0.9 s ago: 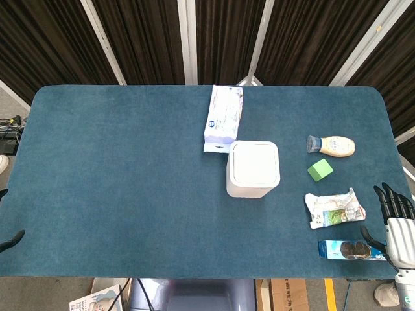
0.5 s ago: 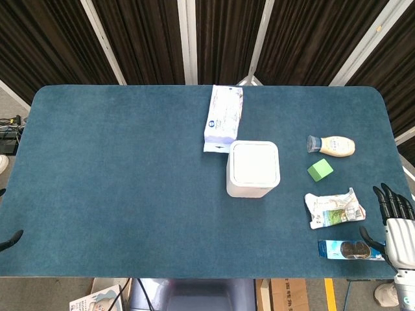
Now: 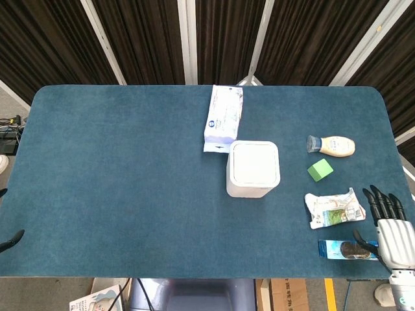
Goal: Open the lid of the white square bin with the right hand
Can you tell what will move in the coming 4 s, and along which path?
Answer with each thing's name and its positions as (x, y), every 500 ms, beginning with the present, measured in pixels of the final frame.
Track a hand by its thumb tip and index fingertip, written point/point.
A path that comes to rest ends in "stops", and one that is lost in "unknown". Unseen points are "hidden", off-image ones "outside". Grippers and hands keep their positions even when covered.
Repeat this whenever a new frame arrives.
white square bin lid: (254, 163) (254, 163) (254, 163) (254, 163) (254, 163) (254, 164) (255, 160) (256, 140) (256, 142)
right robot hand: (355, 231)/(363, 189) (321, 215)/(321, 172) (290, 204)/(284, 162) (271, 204)/(261, 165) (264, 205)/(255, 170) (263, 206)/(254, 174) (267, 205)/(259, 171) (291, 205)/(291, 161) (332, 224)/(337, 182)

